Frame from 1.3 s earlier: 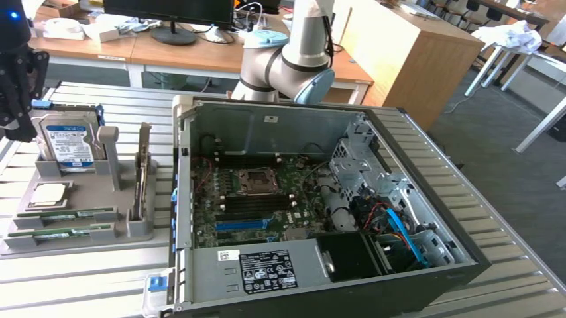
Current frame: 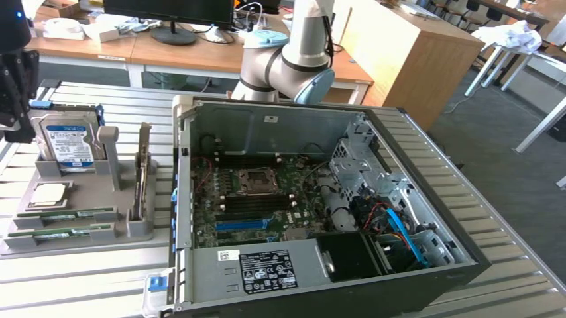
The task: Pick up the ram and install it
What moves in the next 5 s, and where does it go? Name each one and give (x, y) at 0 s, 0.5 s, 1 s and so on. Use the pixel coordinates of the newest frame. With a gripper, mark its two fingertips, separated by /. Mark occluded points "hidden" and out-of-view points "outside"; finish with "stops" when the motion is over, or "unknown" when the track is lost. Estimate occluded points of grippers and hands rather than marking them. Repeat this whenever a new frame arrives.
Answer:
gripper: (25, 140)/(25, 141) (25, 141)/(25, 141) (25, 141)/(25, 141) (25, 141)/(25, 141) (32, 141)/(32, 141) (37, 141)/(37, 142) (38, 142)/(38, 142) (38, 142)/(38, 142) (38, 141)/(38, 142) (40, 138)/(36, 145) (41, 136)/(35, 147)

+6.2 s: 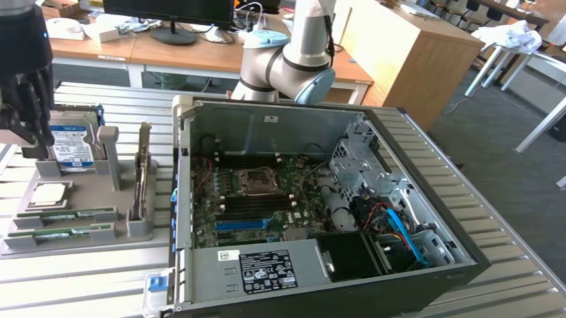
gripper: (45, 146)/(40, 157) (47, 151)/(42, 162) (48, 156)/(44, 166) (49, 156)/(44, 167) (49, 156)/(44, 166) (50, 154)/(46, 165) (50, 154)/(46, 165) (50, 154)/(46, 165) (51, 156)/(46, 167) (52, 159)/(47, 169) (52, 160)/(48, 171)

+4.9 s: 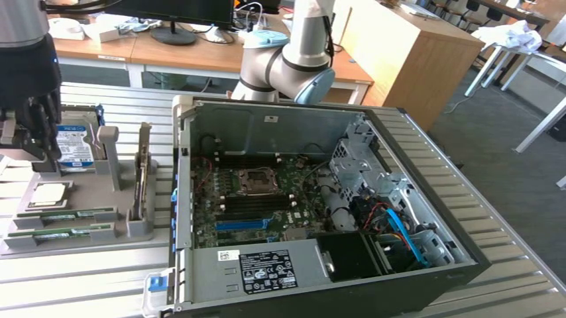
gripper: (52, 160)/(48, 171) (53, 162)/(48, 172) (54, 163)/(49, 174) (54, 164)/(50, 175) (55, 166)/(50, 176) (55, 167)/(51, 178) (56, 169)/(51, 180) (56, 171)/(52, 181) stops

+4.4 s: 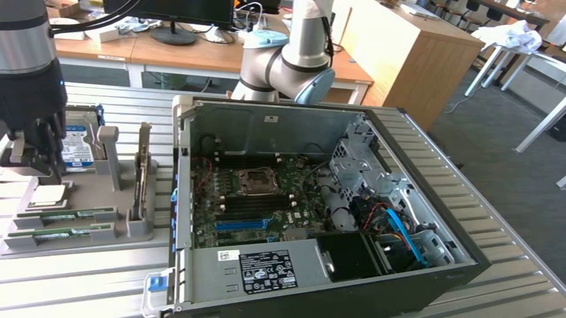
gripper: (57, 173)/(53, 184) (58, 175)/(54, 185) (58, 176)/(54, 187) (59, 178)/(55, 188) (59, 179)/(55, 190) (60, 181)/(56, 192) (61, 184)/(57, 194) (62, 185)/(58, 196) (62, 187)/(59, 198) (63, 190)/(59, 200) (64, 192)/(60, 202)

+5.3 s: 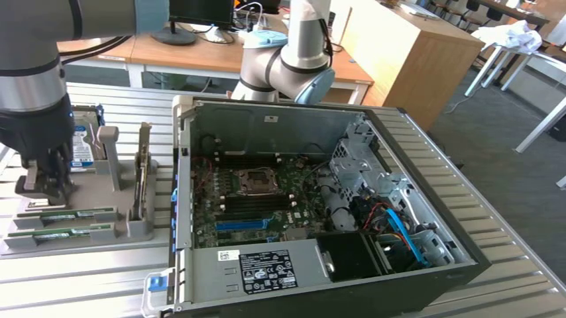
gripper: (65, 193)/(61, 204) (65, 195)/(61, 205) (65, 196)/(62, 206) (65, 196)/(62, 207) (64, 198)/(61, 209) (64, 200)/(60, 211) (64, 201)/(60, 212) (65, 204)/(62, 215) stops

